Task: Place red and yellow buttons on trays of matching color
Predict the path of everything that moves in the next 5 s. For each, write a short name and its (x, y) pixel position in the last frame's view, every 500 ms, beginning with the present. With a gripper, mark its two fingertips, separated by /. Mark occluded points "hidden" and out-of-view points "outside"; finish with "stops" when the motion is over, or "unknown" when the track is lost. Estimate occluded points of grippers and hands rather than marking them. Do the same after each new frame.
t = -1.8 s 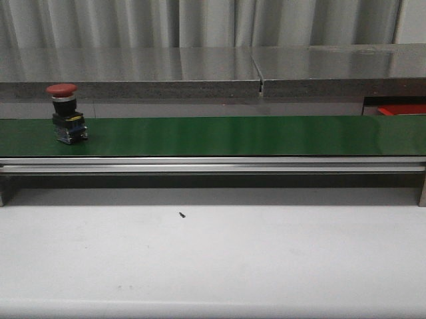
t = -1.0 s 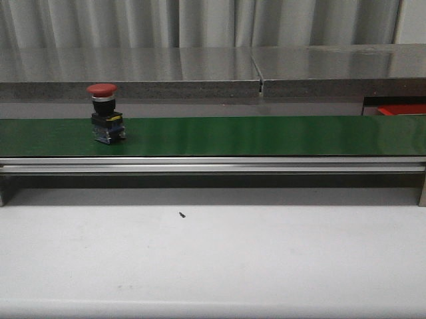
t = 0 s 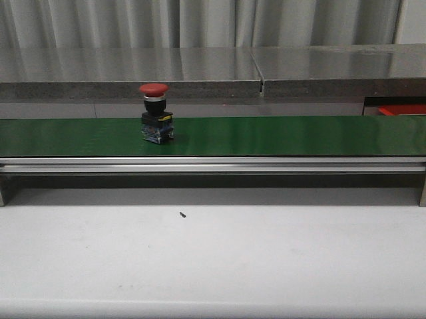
red mushroom push button: (156, 114) (180, 114) (203, 114) (226, 113) (250, 113) (274, 113) (299, 113) (324, 113) (349, 112) (374, 112) (398, 112)
yellow mushroom push button: hidden hidden hidden (2, 119) (13, 113) (33, 112) (57, 112) (80, 112) (102, 112) (125, 111) (148, 111)
robot's right gripper: outside outside outside outside outside outside outside outside outside outside (404, 98)/outside

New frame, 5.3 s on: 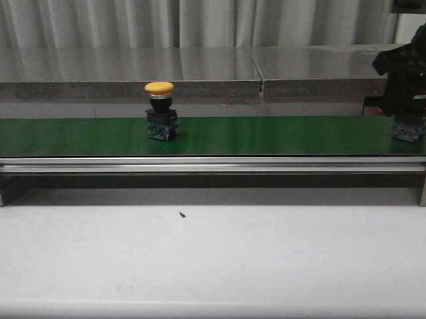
yellow mushroom push button: (162, 111) (186, 111) (210, 110) (235, 110) (258, 110) (281, 110) (303, 110) (328, 110) (355, 110) (380, 109) (397, 108)
robot's right gripper: (398, 113)/(423, 112) outside outside outside outside outside outside outside (417, 90)/outside (382, 97)/(413, 94) (385, 107)/(405, 107)

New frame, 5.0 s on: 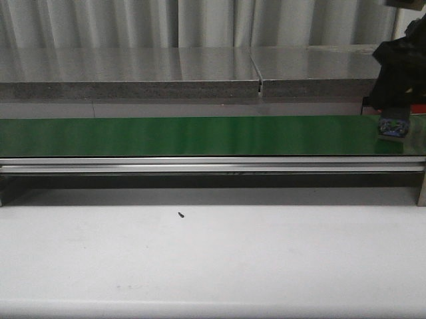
robot's right gripper: (385, 107)/(405, 107) outside outside outside outside outside outside outside stops

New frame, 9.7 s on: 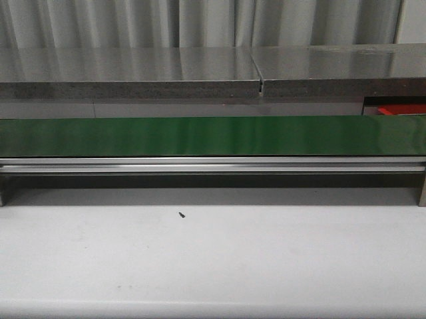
red mushroom push button: hidden hidden (8, 113) (23, 113) (45, 112) (68, 112) (92, 112) (117, 112) (142, 112) (165, 112) (186, 111)

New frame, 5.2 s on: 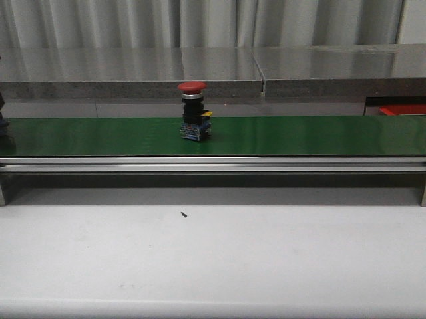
red mushroom push button: (195, 111) (217, 111) (241, 111) (264, 111) (288, 111) (313, 110) (337, 110) (361, 110) (386, 110) (422, 50) hidden
yellow mushroom push button: (1, 116) (12, 112) (34, 112) (56, 112) (79, 112) (101, 112) (124, 112) (147, 112) (170, 111) (195, 111) (221, 110)
robot's right gripper: outside outside outside outside outside outside outside (397, 85)/outside (374, 104)/(406, 103) (423, 43)/outside outside

